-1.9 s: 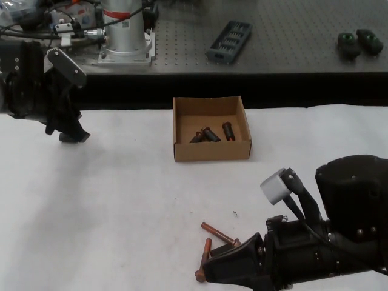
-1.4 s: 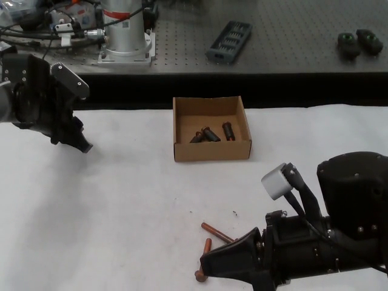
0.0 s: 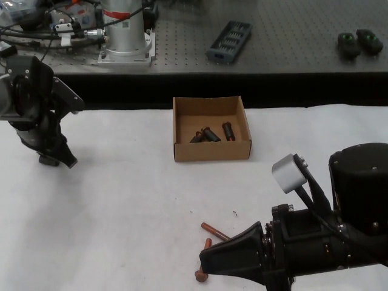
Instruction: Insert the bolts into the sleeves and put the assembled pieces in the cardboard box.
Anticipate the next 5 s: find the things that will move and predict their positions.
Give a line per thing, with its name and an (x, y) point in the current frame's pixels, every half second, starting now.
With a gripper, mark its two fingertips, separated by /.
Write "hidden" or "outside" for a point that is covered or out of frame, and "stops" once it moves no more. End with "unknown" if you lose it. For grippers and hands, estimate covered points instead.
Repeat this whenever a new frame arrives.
black cylindrical sleeve: (49, 161) (43, 168) (41, 170) (41, 170) (40, 173) stops
robot's left gripper: (45, 141)/(55, 150) (31, 146)/(42, 155) (31, 148)/(42, 157) (28, 150)/(40, 158) (23, 154)/(35, 162) (18, 167)/(31, 175) (33, 185)/(47, 190) (39, 132)/(54, 137) (33, 143)/(45, 147) (26, 155)/(37, 158) (24, 163)/(35, 167)
robot's right gripper: (206, 259)/(207, 258) (206, 259)/(207, 258) (206, 259)/(207, 258) (206, 261)/(207, 260) (206, 261)/(207, 260) (209, 259)/(210, 258) (215, 273)/(216, 272) (216, 271)/(216, 270) (216, 273)/(216, 272) stops

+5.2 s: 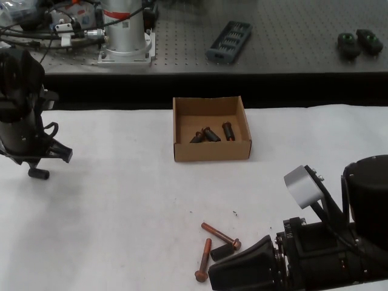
black cylindrical sleeve: (39, 173) (28, 187) (21, 198) (20, 200) (19, 201) (19, 201) (19, 201) (19, 202) (19, 203) (18, 205) (17, 208)
robot's left gripper: (22, 161)/(34, 165) (24, 165)/(36, 168) (12, 183)/(24, 187) (4, 145)/(14, 152) (20, 148)/(26, 161) (19, 173)/(18, 189) (17, 175)/(12, 195) (19, 184)/(13, 204) (21, 200)/(14, 217) (10, 199)/(4, 215) (17, 199)/(12, 215)

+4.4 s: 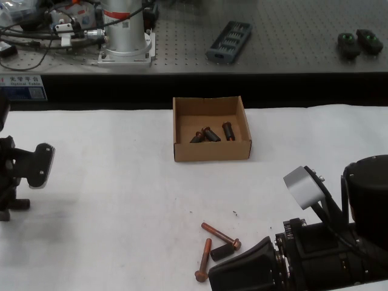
black cylindrical sleeve: (18, 204) (17, 208) (16, 211) (55, 204) (81, 193) (119, 192) (138, 178) (131, 150) stops
black cylindrical sleeve: (222, 252) (222, 252) (222, 252) (222, 252) (222, 252) (222, 252) (222, 252) (221, 253) (221, 269) stops
rusty flange bolt: (222, 236) (222, 236) (222, 236) (222, 236) (222, 236) (222, 236) (222, 236) (221, 238) (222, 240) (233, 236) (253, 230)
robot's left gripper: (9, 200)/(3, 216) (15, 198)/(10, 214) (15, 208)/(11, 217) (50, 205)/(53, 210) (82, 194)/(87, 195) (116, 199)/(122, 199) (135, 179)/(141, 181) (129, 157)/(136, 159) stops
robot's right gripper: (215, 278)/(215, 277) (215, 278)/(215, 277) (215, 278)/(215, 277) (216, 273)/(216, 272) (231, 235)/(232, 234) (222, 227)/(223, 226) (229, 227)/(240, 223) (228, 237)/(238, 233) (226, 253)/(235, 246) (245, 249)/(251, 238) (275, 246)/(277, 233)

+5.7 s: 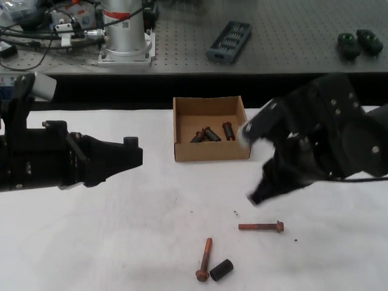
black cylindrical sleeve: (131, 151) (123, 147) (120, 145) (116, 142) (139, 157) (146, 149) (142, 140) stops
rusty flange bolt: (262, 227) (262, 227) (262, 227) (262, 227) (264, 224) (267, 222) (260, 225) (252, 230) (249, 230) stops
robot's left gripper: (129, 157)/(136, 159) (122, 154)/(129, 154) (120, 154)/(127, 153) (116, 149)/(124, 149) (143, 174)/(151, 177) (141, 148)/(150, 152) (138, 145)/(147, 150) stops
robot's right gripper: (272, 185)/(279, 173) (267, 162)/(281, 168) (254, 191)/(267, 201) (257, 211)/(265, 223) (263, 223)/(272, 236) (285, 209)/(292, 222) (280, 201)/(287, 214) (270, 218)/(278, 230) (269, 218)/(277, 231) (276, 205)/(284, 218) (254, 208)/(264, 228)

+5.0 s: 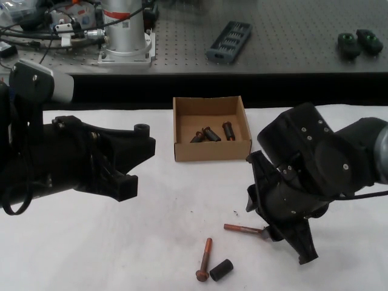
black cylindrical sleeve: (142, 141) (142, 141) (142, 141) (142, 141) (139, 136) (138, 136) (137, 155) (136, 201) (157, 244) (191, 250) (212, 243)
rusty flange bolt: (247, 230) (247, 230) (248, 225) (249, 219) (256, 216) (262, 224) (267, 229) (271, 226) (255, 205) (231, 176) (227, 165)
robot's left gripper: (137, 145)/(147, 149) (137, 145)/(147, 149) (137, 145)/(147, 150) (137, 146)/(146, 150) (134, 138)/(144, 143) (134, 140)/(143, 144) (134, 140)/(143, 144) (135, 161)/(144, 165) (153, 252)/(161, 255) (183, 257)/(189, 259) (215, 247)/(219, 250)
robot's right gripper: (254, 208)/(264, 228) (243, 227)/(251, 246) (243, 215)/(248, 234) (253, 211)/(255, 221) (263, 208)/(266, 214) (264, 225)/(270, 228) (272, 236)/(278, 238) (271, 232)/(277, 233) (257, 214)/(260, 214) (223, 157)/(225, 157) (228, 151)/(228, 151)

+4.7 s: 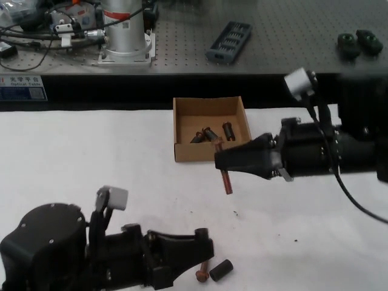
black cylindrical sleeve: (203, 242) (218, 244) (218, 246) (220, 246) (223, 238) (225, 224) (224, 207) (223, 163) (185, 123) (198, 120) (201, 110)
rusty flange bolt: (223, 165) (230, 164) (226, 176) (218, 191) (221, 202) (223, 202) (222, 191) (224, 169) (184, 129) (197, 124) (201, 115)
robot's left gripper: (200, 251)/(205, 253) (217, 249)/(221, 253) (217, 251)/(221, 255) (220, 253)/(223, 258) (222, 247)/(225, 252) (227, 232)/(230, 235) (221, 218)/(225, 220) (223, 172)/(228, 173) (185, 133)/(191, 135) (197, 121)/(202, 122) (196, 116)/(202, 118)
robot's right gripper: (222, 161)/(223, 160) (231, 161)/(232, 161) (225, 172)/(225, 171) (219, 191)/(219, 190) (220, 198)/(220, 197) (221, 198)/(221, 197) (236, 178)/(235, 180) (246, 182)/(247, 185) (231, 272)/(231, 272) outside outside

